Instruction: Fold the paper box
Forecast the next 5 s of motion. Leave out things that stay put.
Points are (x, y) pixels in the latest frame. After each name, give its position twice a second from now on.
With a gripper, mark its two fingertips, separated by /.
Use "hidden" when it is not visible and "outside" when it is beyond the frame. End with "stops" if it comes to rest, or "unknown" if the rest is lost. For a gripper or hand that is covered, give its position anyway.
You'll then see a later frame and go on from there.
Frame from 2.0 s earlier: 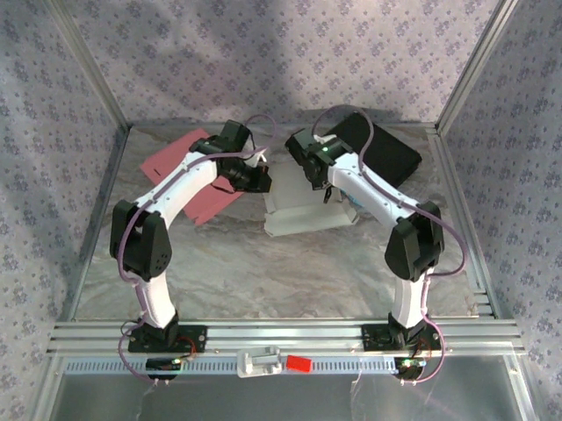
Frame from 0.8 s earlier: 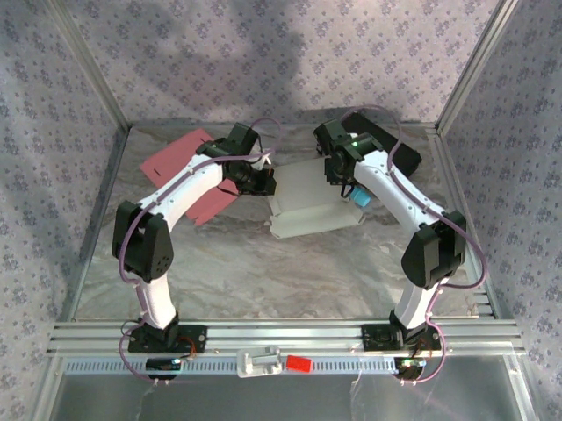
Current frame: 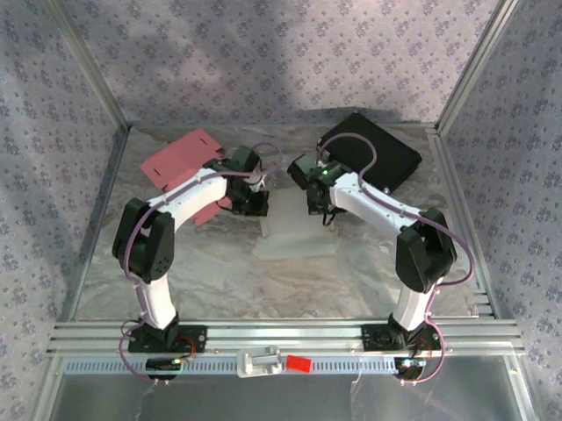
white paper box: (297, 223) (294, 240) (294, 240) (289, 240) (289, 240) (290, 241) (290, 245) (289, 240) (291, 239) (295, 234) (299, 229)
robot's left gripper: (263, 215)/(264, 215) (262, 232)/(263, 232) (261, 231)/(262, 231) (257, 229)/(258, 229) (255, 231)/(260, 231) (255, 234)/(255, 234) (251, 234)/(258, 234) (249, 229)/(259, 228) (255, 232)/(259, 232) (257, 233)/(260, 233) (244, 206)/(256, 204)
robot's right gripper: (332, 205)/(332, 205) (329, 224)/(329, 224) (329, 227)/(329, 227) (325, 229)/(325, 229) (326, 231)/(326, 231) (324, 231)/(324, 231) (324, 236)/(324, 236) stops

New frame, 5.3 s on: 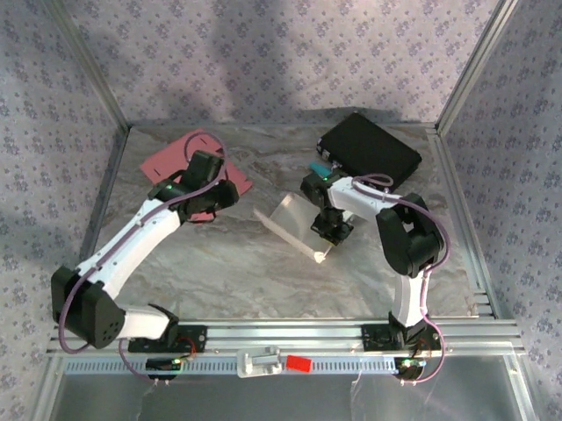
robot's left gripper: (223, 199)/(233, 195) (232, 243)/(239, 240) (253, 240)/(259, 237) (259, 232)/(264, 228) (260, 231)/(265, 228) (242, 229)/(249, 226) (220, 243)/(228, 240) (218, 256)/(226, 254) (225, 250)/(235, 249) (250, 222)/(263, 222) (252, 217)/(258, 218)
robot's right gripper: (333, 243)/(333, 243) (324, 260)/(324, 260) (313, 256)/(321, 266) (290, 217)/(311, 220) (267, 225)/(281, 222) (273, 214)/(273, 214) (287, 195)/(287, 195) (295, 192)/(295, 193) (302, 175)/(310, 188) (347, 183)/(362, 182) (329, 196)/(340, 189)

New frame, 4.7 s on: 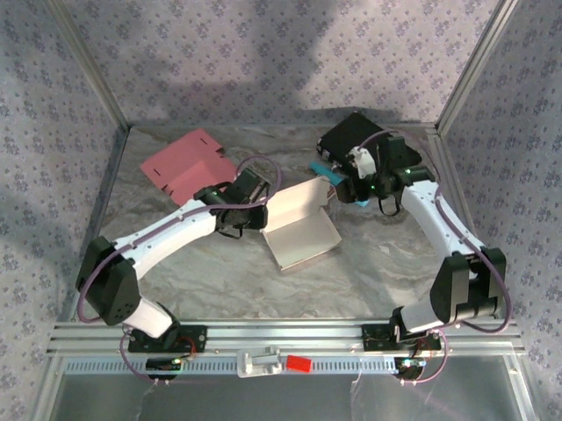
white paper box: (299, 225) (299, 225) (299, 224) (298, 222) (294, 218) (283, 212) (275, 206) (276, 205) (279, 208) (283, 211) (285, 213)
robot's left gripper: (250, 218)/(261, 218) (255, 216)/(260, 216) (258, 216)/(259, 216) (257, 211)/(257, 211) (257, 207)/(258, 207) (243, 197)/(244, 197) (242, 184)/(242, 184) (244, 193)/(245, 193) (249, 201)/(250, 201) (253, 204)/(253, 204) (254, 205)/(254, 205)
robot's right gripper: (338, 192)/(351, 188) (326, 190)/(336, 183) (321, 188)/(327, 184) (322, 190)/(326, 187) (324, 187)/(324, 187) (309, 188)/(309, 188) (304, 180)/(305, 180) (306, 191)/(306, 191) (306, 196)/(315, 196) (310, 205)/(323, 214) (303, 185)/(307, 202)

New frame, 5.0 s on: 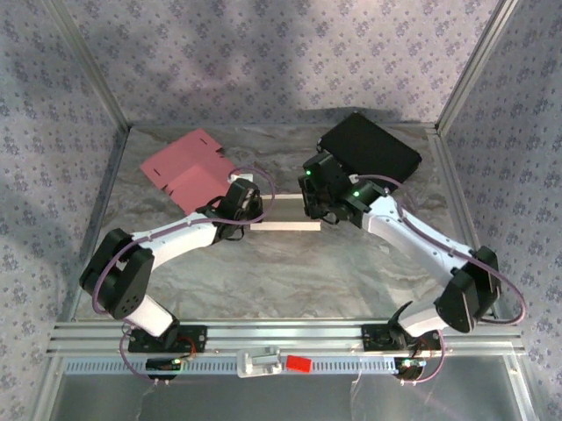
white paper box: (285, 213) (286, 213) (287, 213) (289, 215) (289, 217) (290, 217) (291, 217) (294, 221) (296, 223) stops
robot's left gripper: (254, 205)/(254, 205) (254, 206)/(254, 206) (254, 206)/(254, 206) (249, 211)/(258, 210) (237, 219)/(246, 215) (252, 225)/(261, 220) (259, 223)/(262, 221) (254, 231)/(259, 228) stops
robot's right gripper: (302, 185)/(306, 201) (297, 186)/(299, 198) (299, 193)/(300, 195) (302, 203)/(302, 204) (305, 219)/(305, 219) (305, 220)/(305, 221) (306, 222)/(306, 222) (310, 230)/(311, 233) (312, 223)/(324, 237) (338, 208)/(354, 217) (323, 212)/(335, 214)

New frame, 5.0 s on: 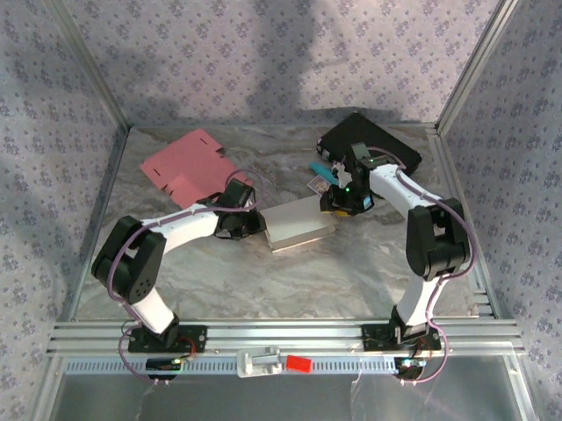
white paper box: (298, 224) (299, 223) (299, 224) (298, 225) (298, 225) (297, 226) (293, 229) (286, 237) (285, 236) (281, 233) (280, 226)
robot's left gripper: (257, 230)/(263, 228) (257, 232)/(263, 230) (256, 230)/(264, 227) (260, 229)/(267, 225) (262, 229)/(266, 228) (262, 230)/(265, 229) (259, 231)/(262, 230) (251, 238)/(252, 237) (250, 237)/(251, 237) (247, 237)/(248, 236) (242, 235)/(246, 233)
robot's right gripper: (323, 211)/(335, 213) (325, 217)/(330, 217) (325, 220)/(329, 220) (324, 221)/(328, 221) (323, 221)/(330, 221) (321, 213)/(334, 215) (317, 221)/(322, 221) (319, 225)/(332, 228) (308, 226)/(320, 230) (298, 226)/(309, 231) (293, 217)/(301, 224)

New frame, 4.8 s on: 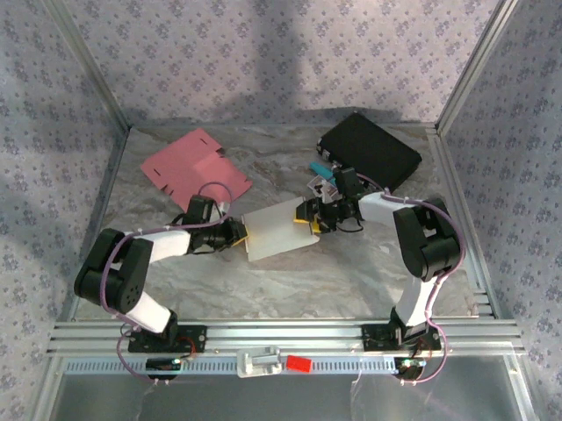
white paper box: (280, 230) (281, 221) (283, 223) (285, 231) (290, 237) (295, 239) stops
robot's left gripper: (245, 236)/(248, 234) (240, 224)/(244, 221) (260, 220)/(267, 225) (271, 233)/(278, 245) (274, 237)/(278, 249) (277, 241)/(280, 255) (280, 239)/(282, 247) (282, 237)/(284, 244) (285, 234)/(287, 241) stops
robot's right gripper: (293, 219)/(303, 227) (296, 211)/(301, 218) (298, 208)/(302, 215) (303, 218)/(306, 226) (308, 232)/(312, 240) (311, 234)/(314, 242) (314, 233)/(318, 243) (324, 221)/(332, 240) (343, 222)/(352, 237) (329, 221)/(336, 235) (328, 229)/(332, 237)

